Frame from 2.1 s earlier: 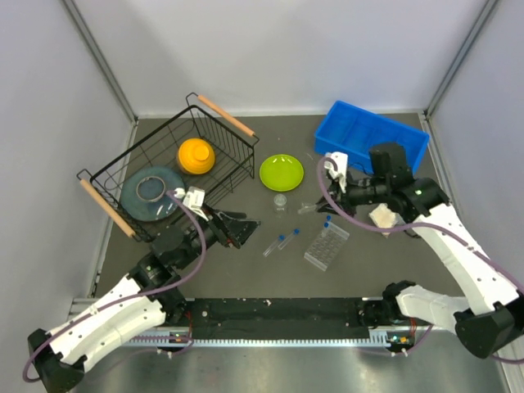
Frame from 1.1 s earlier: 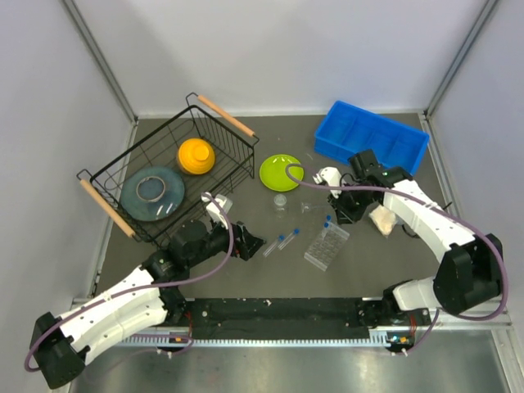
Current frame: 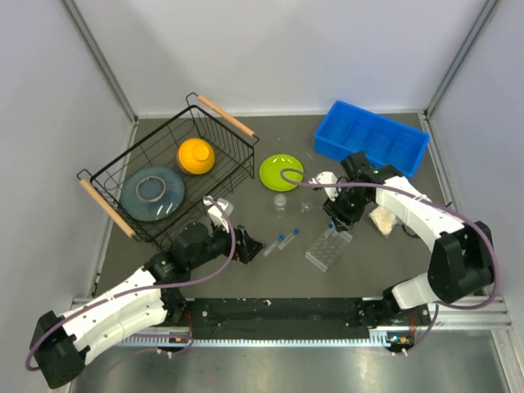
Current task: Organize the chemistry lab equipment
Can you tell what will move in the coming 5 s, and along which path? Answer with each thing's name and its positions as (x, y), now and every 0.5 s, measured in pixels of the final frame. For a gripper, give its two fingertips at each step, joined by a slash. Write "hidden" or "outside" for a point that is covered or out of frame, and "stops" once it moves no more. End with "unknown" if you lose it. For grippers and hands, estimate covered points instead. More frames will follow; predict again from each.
blue-capped test tube: (273, 246) (273, 246) hidden hidden hidden hidden (280, 237) (295, 232) (303, 229) (304, 229) hidden
robot's left gripper: (246, 234)/(264, 244) (253, 240)/(271, 248) (267, 245)/(279, 253) (265, 249)/(273, 255) (266, 250)/(271, 253) (262, 251)/(264, 252) (259, 250)/(261, 252) (292, 240)/(294, 242) (302, 239)/(303, 241) (304, 240)/(305, 242) (281, 224)/(297, 239)
robot's right gripper: (339, 229)/(345, 220) (344, 212)/(350, 202) (340, 218)/(344, 209) (342, 215)/(346, 206) (342, 216)/(346, 207) (341, 217)/(345, 208) (340, 224)/(343, 210) (318, 228)/(319, 212) (308, 233)/(311, 221) (304, 231)/(305, 229) (310, 229)/(310, 228)

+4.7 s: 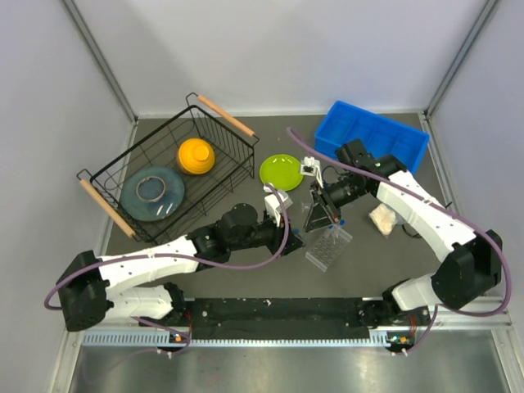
blue-capped test tube: (304, 229) hidden hidden hidden hidden hidden hidden (324, 240) stops
robot's left gripper: (301, 238)/(305, 242) (250, 216)/(273, 228) (234, 225)/(259, 235) (236, 230)/(261, 239) (238, 233)/(262, 242) (241, 235)/(265, 244) (252, 237)/(275, 249) (277, 235)/(295, 246) (280, 243)/(288, 248) (284, 245)/(286, 246) (280, 248)/(282, 250)
robot's right gripper: (304, 230)/(304, 229) (320, 235)/(320, 233) (323, 226)/(323, 224) (323, 226)/(323, 224) (323, 230)/(324, 228) (323, 235)/(324, 231) (323, 240)/(325, 231) (336, 224)/(339, 214) (336, 224)/(339, 213) (336, 224)/(339, 214) (332, 230)/(336, 214)

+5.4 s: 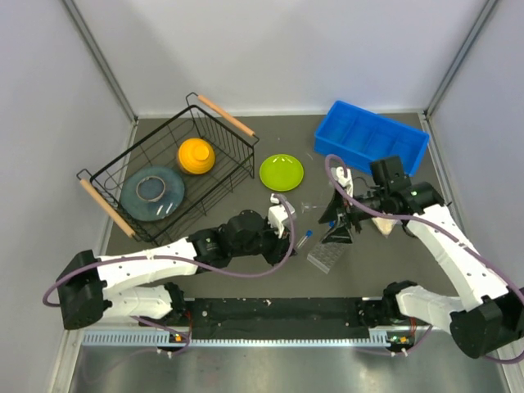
blue-capped test tube: (301, 242) (309, 244) (311, 243) hidden (332, 229) hidden hidden hidden (336, 238) stops
robot's left gripper: (295, 249)/(297, 252) (303, 251)/(305, 253) (305, 251)/(307, 253) (280, 223)/(301, 243) (242, 224)/(267, 234) (241, 228)/(266, 238) (241, 229)/(266, 239) (241, 229)/(267, 239) (243, 231)/(268, 241) (249, 227)/(275, 237) (253, 224)/(279, 234)
robot's right gripper: (320, 240)/(319, 222) (314, 246)/(313, 231) (310, 243)/(310, 241) (318, 240)/(318, 238) (337, 235)/(338, 233) (337, 226)/(338, 224) (336, 232)/(337, 230) (334, 235)/(336, 230) (336, 232)/(339, 223) (345, 224)/(348, 218) (349, 231)/(350, 229)

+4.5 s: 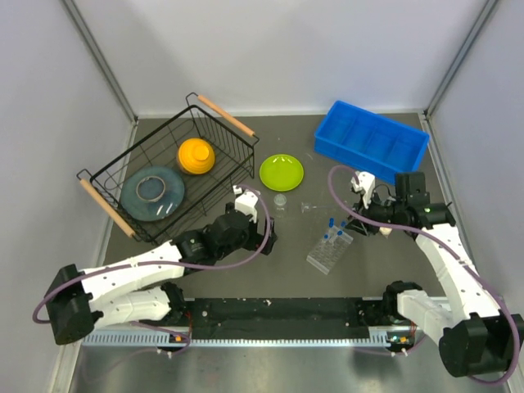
robot's left gripper: (250, 226)/(275, 236) (253, 224)/(279, 234) (252, 223)/(277, 232) (252, 223)/(277, 232) (251, 223)/(276, 232) (256, 214)/(281, 222) (249, 220)/(272, 226) (244, 231)/(266, 239) (254, 240)/(272, 253) (238, 228)/(261, 239) (235, 229)/(257, 240)
robot's right gripper: (345, 225)/(348, 219) (348, 233)/(349, 231) (342, 241)/(343, 240) (338, 238)/(339, 237) (348, 229)/(349, 227) (348, 227)/(353, 218) (343, 216)/(352, 193) (328, 198)/(335, 174) (322, 197)/(328, 175) (329, 203)/(329, 180) (326, 211)/(324, 193)

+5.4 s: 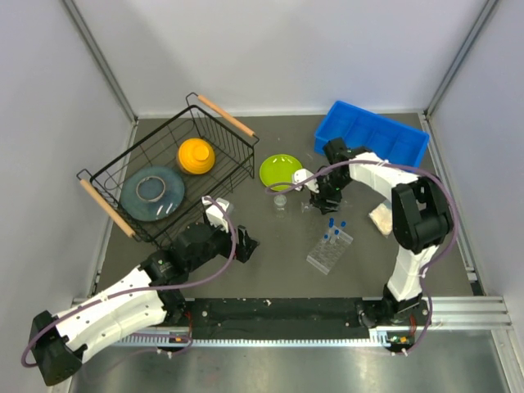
long-stemmed glass funnel: (323, 206) (323, 206) (323, 206) (329, 200) (345, 176) (374, 142) (382, 142) (383, 145) (385, 146) (383, 151) (383, 151)
robot's right gripper: (322, 213)/(320, 198) (321, 211)/(320, 205) (321, 210)/(321, 209) (327, 202)/(327, 201) (340, 174)/(340, 174) (375, 135)/(376, 135) (379, 140)/(380, 141) (380, 143)/(381, 144) (382, 145)/(383, 146) (382, 147)/(385, 148) (389, 136)/(394, 137)

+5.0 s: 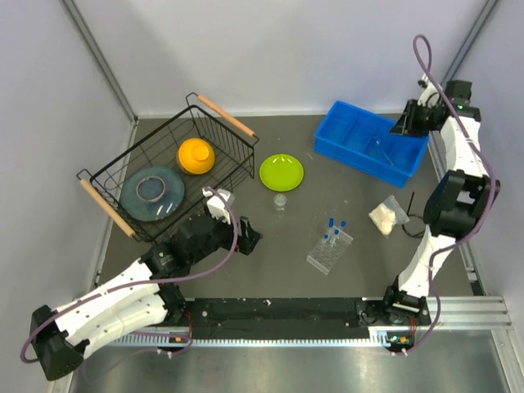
small clear glass bottle: (280, 205) (280, 205) (280, 205) (280, 205) (280, 205) (280, 205) (280, 205) (280, 205) (281, 204) (292, 195) (334, 142)
robot's left gripper: (238, 224)/(261, 234) (244, 219)/(268, 227) (258, 213)/(284, 220) (254, 209)/(279, 218) (223, 229)/(247, 234) (216, 227)/(240, 232) (217, 230)/(241, 234) (217, 230)/(241, 234) (216, 229)/(240, 234) (216, 229)/(240, 234) (221, 230)/(246, 235)
robot's right gripper: (391, 133)/(395, 134) (371, 172)/(387, 161) (355, 202)/(367, 186) (330, 211)/(341, 189) (287, 204)/(299, 180) (276, 212)/(290, 193) (275, 213)/(288, 196) (274, 212)/(284, 199) (278, 210)/(284, 202) (289, 197)/(296, 187) (341, 133)/(352, 127)

